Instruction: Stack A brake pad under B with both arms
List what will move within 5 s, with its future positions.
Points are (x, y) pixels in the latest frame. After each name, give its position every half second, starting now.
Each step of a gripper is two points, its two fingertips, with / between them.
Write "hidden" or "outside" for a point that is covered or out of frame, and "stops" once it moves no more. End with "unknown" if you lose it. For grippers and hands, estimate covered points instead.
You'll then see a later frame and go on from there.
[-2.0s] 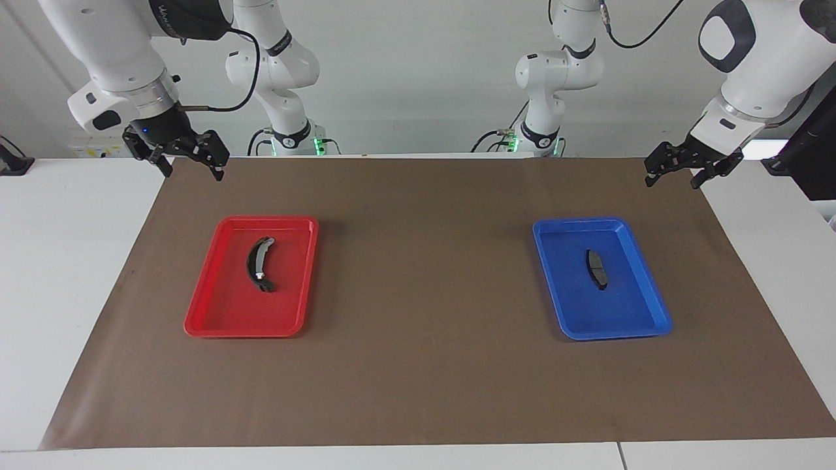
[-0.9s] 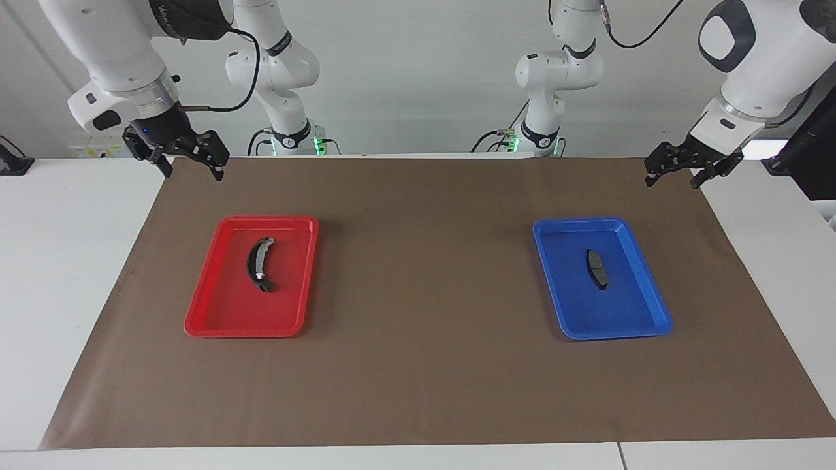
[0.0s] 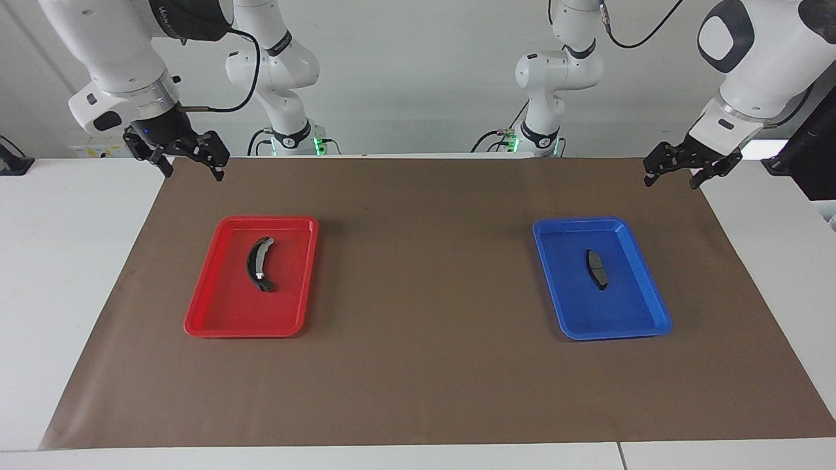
curved brake shoe: (260, 264) (260, 264) (260, 264) (260, 264) (260, 264) (260, 264) (260, 264) (259, 263) (256, 257) (265, 243) (327, 244)
small dark brake pad: (597, 269) (597, 269) (597, 269) (597, 269) (597, 268) (591, 265) (547, 262) (481, 266) (440, 274) stops
robot's left gripper: (653, 182)/(695, 183) (622, 220)/(663, 222) (592, 247)/(628, 250) (585, 265)/(618, 267) (584, 269)/(611, 269) (591, 262)/(605, 262) (536, 257)/(550, 256) (466, 265)/(480, 264) (428, 273)/(442, 272) (424, 273)/(458, 271) (508, 259)/(545, 256)
robot's right gripper: (170, 173)/(217, 177) (170, 173)/(218, 177) (193, 205)/(236, 207) (223, 247)/(262, 245) (236, 259)/(272, 254) (241, 265)/(275, 261) (242, 269)/(274, 265) (249, 270)/(266, 268) (247, 262)/(263, 261) (252, 243)/(270, 242) (319, 244)/(336, 242)

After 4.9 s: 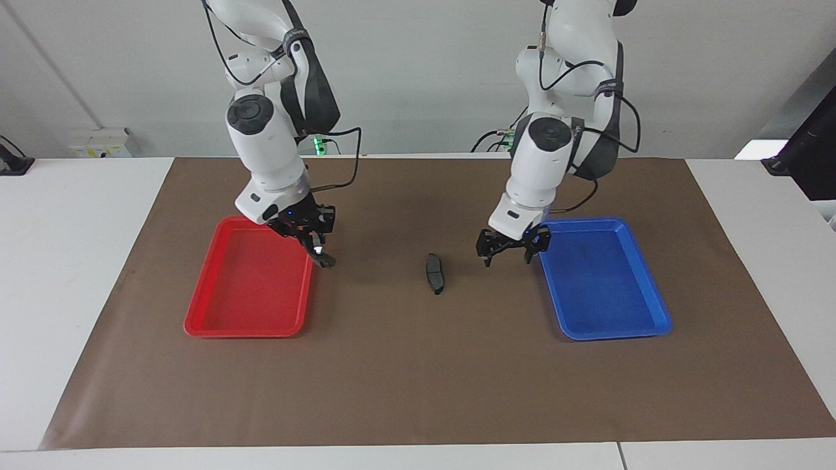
curved brake shoe: (313, 242) (380, 253) (427, 266) (435, 270) stops
robot's left gripper: (491, 264)/(528, 261) (579, 235)/(618, 234) (629, 196)/(671, 196) (653, 179)/(696, 181) stops
robot's right gripper: (305, 243)/(323, 241) (368, 248)/(386, 247) (413, 270)/(429, 269) (419, 274)/(435, 272) (419, 276)/(435, 275) (419, 276)/(435, 275) (407, 273)/(442, 270) (333, 261)/(374, 266) (240, 233)/(282, 242) (178, 183)/(223, 191) (168, 171)/(214, 178)

